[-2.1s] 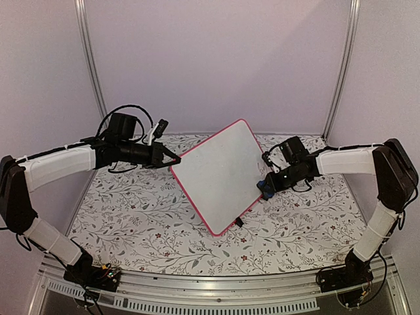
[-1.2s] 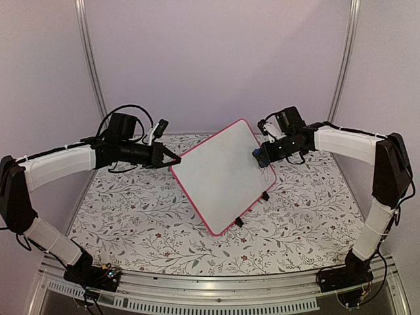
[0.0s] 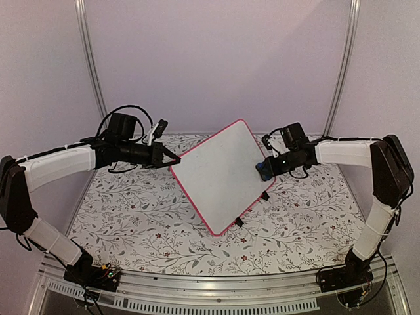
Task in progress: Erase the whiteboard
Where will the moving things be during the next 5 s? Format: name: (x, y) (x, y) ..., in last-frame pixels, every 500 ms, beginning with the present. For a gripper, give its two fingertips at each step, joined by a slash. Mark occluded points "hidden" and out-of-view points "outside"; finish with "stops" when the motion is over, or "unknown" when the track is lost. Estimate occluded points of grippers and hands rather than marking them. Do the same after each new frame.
blue eraser: (264, 171) (266, 178) (272, 189) (269, 158) (270, 168) (274, 185) (270, 184) (259, 181) (257, 193) (266, 187) (269, 187)
robot's right gripper: (261, 172)/(264, 171) (263, 179)/(267, 178) (269, 188)/(273, 187) (266, 158)/(270, 157) (266, 168)/(270, 167) (271, 189)/(275, 188) (268, 186)/(272, 185) (255, 181)/(258, 180) (253, 195)/(256, 193) (265, 185)/(269, 184) (267, 189)/(271, 188)

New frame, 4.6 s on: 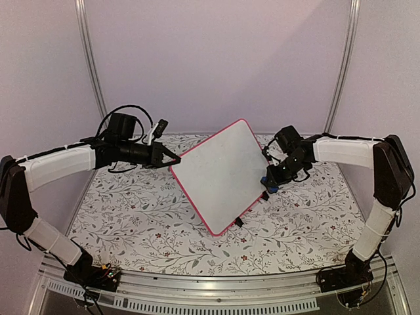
blue eraser: (270, 184) (269, 188) (271, 173) (276, 158) (297, 172) (291, 182) (289, 184) (285, 189) (277, 191) stops
robot's left gripper: (179, 160)/(179, 160) (179, 160)/(179, 160) (179, 160)/(179, 160) (179, 160)/(179, 160) (176, 156)/(180, 155) (174, 152)/(179, 151) (173, 150)/(179, 149) (170, 146)/(176, 146) (168, 143)/(175, 143) (167, 142)/(175, 143) (140, 126)/(158, 126)
robot's right gripper: (266, 184)/(270, 183) (267, 189)/(270, 188) (260, 170)/(264, 169) (276, 157)/(281, 157) (295, 168)/(299, 169) (288, 179)/(303, 182) (287, 180)/(305, 182) (282, 187)/(302, 185) (282, 184)/(302, 177) (278, 180)/(298, 173) (272, 161)/(294, 158)

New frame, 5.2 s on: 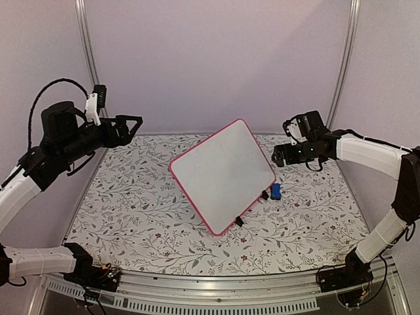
pink-framed whiteboard: (224, 175) (224, 175) (224, 175) (224, 175) (224, 175) (224, 175) (224, 175) (224, 175) (222, 169) (214, 164) (219, 152)
robot's left gripper: (120, 121)/(141, 120) (96, 137)/(121, 137) (100, 132)/(125, 135) (112, 139)/(136, 144) (105, 138)/(128, 141) (109, 141)/(132, 144) stops
robot's right gripper: (273, 158)/(295, 155) (270, 153)/(292, 151) (266, 150)/(287, 148) (251, 166)/(271, 160) (250, 181)/(267, 174) (255, 196)/(270, 188) (257, 201)/(269, 194) (261, 199)/(268, 195) (259, 199)/(261, 198) (253, 194)/(255, 193) (251, 183)/(253, 182)

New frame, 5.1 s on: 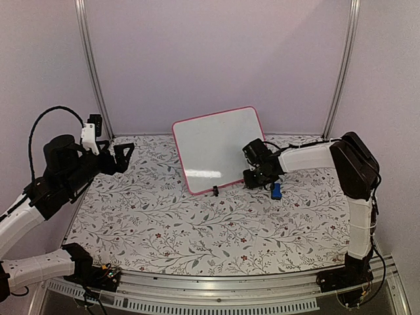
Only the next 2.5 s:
pink-framed whiteboard: (220, 150) (231, 135) (232, 131) stops
robot's right gripper: (252, 181)/(254, 181) (253, 169)/(255, 169) (250, 166)/(258, 166) (252, 179)/(275, 177) (268, 142)/(292, 142) (294, 142)/(318, 143)

